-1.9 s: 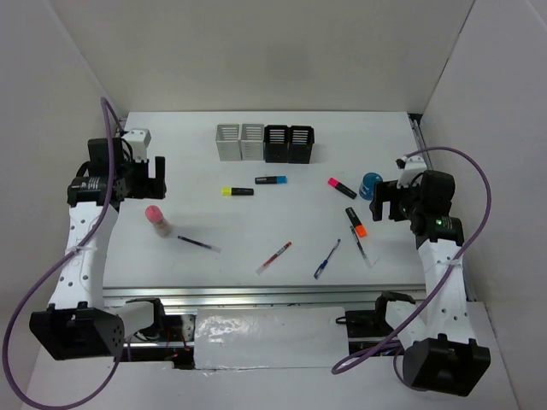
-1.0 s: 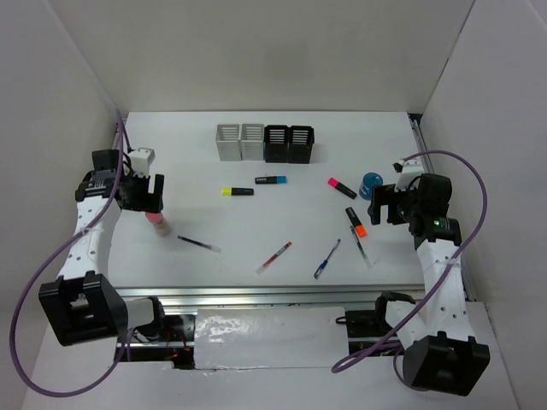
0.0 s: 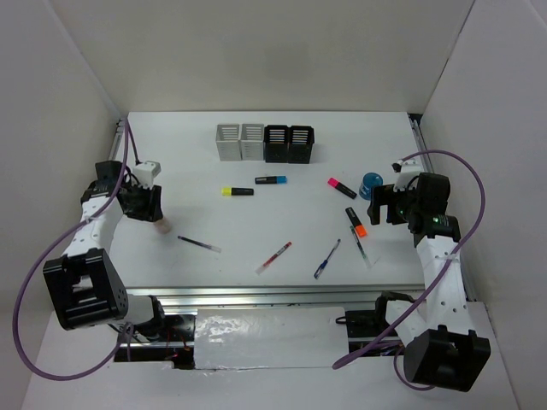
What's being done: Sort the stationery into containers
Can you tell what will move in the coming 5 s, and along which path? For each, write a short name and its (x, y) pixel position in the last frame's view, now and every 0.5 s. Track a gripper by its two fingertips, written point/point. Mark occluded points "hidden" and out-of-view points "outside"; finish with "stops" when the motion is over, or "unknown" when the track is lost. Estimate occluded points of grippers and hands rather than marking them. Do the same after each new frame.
pink-capped bottle: (157, 218) (165, 173) (229, 120) (269, 118) (273, 125) (274, 130) hidden hidden (273, 139) stops
robot's left gripper: (148, 213)/(161, 216) (157, 165)/(170, 170) (235, 117)/(246, 124) (264, 111)/(276, 118) (266, 118)/(277, 125) (267, 122)/(278, 130) (270, 125)/(280, 133) (269, 118)/(284, 129) (271, 110)/(291, 124) (262, 105)/(284, 121) (251, 132)/(272, 145)
robot's right gripper: (369, 211)/(397, 207) (370, 210)/(398, 206) (368, 208)/(395, 204) (368, 206)/(395, 203) (369, 206)/(396, 203) (368, 205)/(395, 202) (368, 204)/(395, 201) (367, 202)/(395, 199) (369, 197)/(396, 196) (363, 188)/(389, 185) (362, 185)/(381, 182)

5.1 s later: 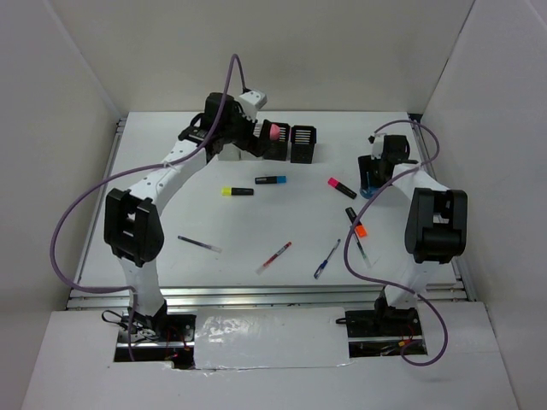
blue jar: (370, 185) (350, 168) (321, 168) (312, 169) (305, 173) (301, 180) (300, 181) (300, 183) (302, 195) (314, 197) (298, 219)
robot's left gripper: (251, 133)/(271, 146) (241, 151)/(257, 167) (260, 160)/(275, 190) (280, 170)/(298, 201) (280, 166)/(300, 196) (283, 167)/(302, 198) (289, 170)/(307, 202) (291, 173)/(305, 198) (288, 189)/(297, 216) (317, 176)/(325, 198) (293, 210)/(301, 228)
robot's right gripper: (362, 185)/(381, 182) (347, 159)/(364, 156) (322, 167)/(322, 171) (317, 159)/(312, 172) (311, 164)/(305, 176) (307, 169)/(301, 181) (305, 171)/(300, 183) (306, 173)/(301, 185) (336, 129)/(336, 136) (356, 147)/(381, 147) (375, 170)/(407, 163)

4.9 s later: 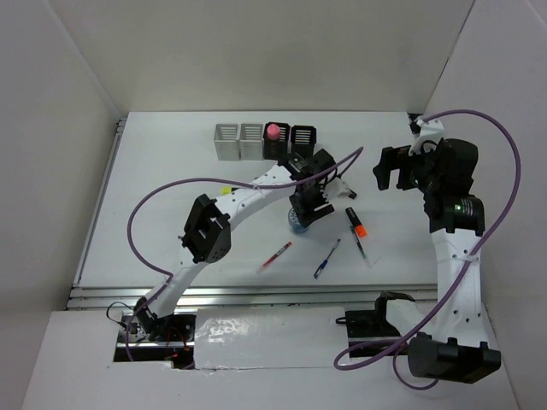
blue jar: (299, 219) (295, 219) (293, 219) (293, 219) (293, 219) (293, 219) (293, 219) (294, 215) (302, 159) (311, 131) (311, 123)
robot's left gripper: (298, 208)/(306, 226) (293, 205)/(301, 225) (291, 187)/(302, 208) (211, 138)/(235, 151) (204, 160)/(227, 168) (205, 158)/(228, 166) (206, 158)/(229, 166) (206, 158)/(229, 165) (208, 157)/(230, 165) (210, 151)/(232, 159) (210, 150)/(232, 158)
robot's right gripper: (375, 168)/(407, 161) (374, 172)/(405, 164) (371, 172)/(402, 163) (314, 197)/(337, 182) (287, 217)/(307, 201) (283, 222)/(304, 207) (287, 223)/(303, 211) (288, 222)/(303, 211) (296, 169)/(313, 159) (310, 126)/(328, 118) (308, 123)/(325, 116)

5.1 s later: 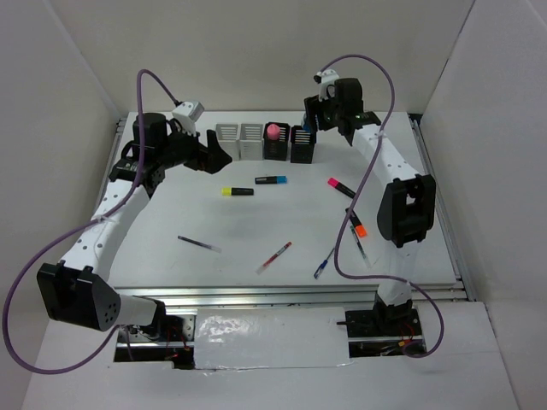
blue jar: (311, 122) (308, 123) (304, 129) (301, 134) (300, 135) (300, 136) (300, 139) stops
robot's left gripper: (209, 150)/(231, 158) (208, 150)/(230, 157) (209, 150)/(230, 158) (209, 151)/(230, 159) (210, 152)/(231, 159) (210, 152)/(231, 160) (210, 152)/(231, 160) (209, 155)/(227, 166) (224, 166)/(232, 178) (236, 179)/(240, 190) (240, 187)/(242, 194)
robot's right gripper: (307, 122)/(324, 115) (303, 123)/(320, 116) (298, 134)/(314, 126) (297, 132)/(313, 124) (296, 132)/(312, 124) (296, 135)/(312, 126) (295, 135)/(315, 124) (297, 133)/(316, 123) (330, 164)/(350, 156) (341, 179)/(361, 173) (343, 181)/(362, 176)

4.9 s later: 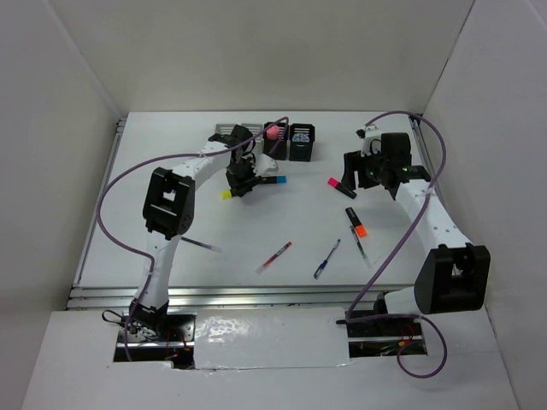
yellow highlighter: (237, 192) (240, 179) (227, 139) (220, 107) (223, 118) (225, 139) stops
blue highlighter: (271, 180) (271, 180) (271, 180) (271, 180) (271, 180) (271, 180) (271, 181) (267, 179) (254, 171) (241, 162) (238, 161)
robot's left gripper: (239, 187)/(242, 196) (242, 179)/(245, 185) (215, 94)/(222, 99) (217, 102)/(223, 105) (220, 112)/(226, 114) (220, 117)/(230, 121) (221, 118)/(231, 122) (204, 117)/(214, 122) (216, 162)/(226, 165) (222, 165)/(232, 163) (228, 163)/(234, 160)
robot's right gripper: (343, 181)/(362, 176) (347, 183)/(365, 179) (333, 180)/(350, 174) (311, 179)/(323, 169) (284, 169)/(294, 157) (270, 182)/(278, 168) (268, 185)/(273, 173) (271, 187)/(273, 181) (257, 177)/(260, 172) (243, 168)/(247, 162) (241, 169)/(245, 163)

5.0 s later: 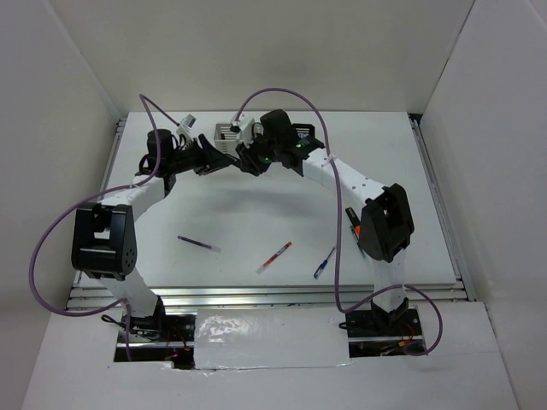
blue highlighter: (238, 161) (233, 149) (220, 102) (221, 123) (222, 132) (222, 140) (224, 142) hidden hidden hidden hidden
pink highlighter: hidden hidden (342, 188) (342, 188) (342, 188) (342, 188) (343, 186) (352, 180) stops
robot's left gripper: (229, 163)/(234, 160) (228, 148)/(230, 147) (213, 97)/(216, 97) (216, 118)/(219, 119) (217, 123)/(222, 124) (216, 119)/(232, 123) (220, 105)/(236, 115) (226, 126)/(238, 144) (230, 132)/(241, 151) stops
robot's right gripper: (241, 169)/(245, 163) (239, 173)/(249, 160) (267, 157)/(280, 148) (315, 153)/(330, 147) (325, 180)/(338, 172) (329, 183)/(339, 176) (336, 183)/(340, 179) (328, 175)/(330, 174) (343, 174)/(357, 166) (345, 179)/(355, 172) (348, 181)/(354, 177)

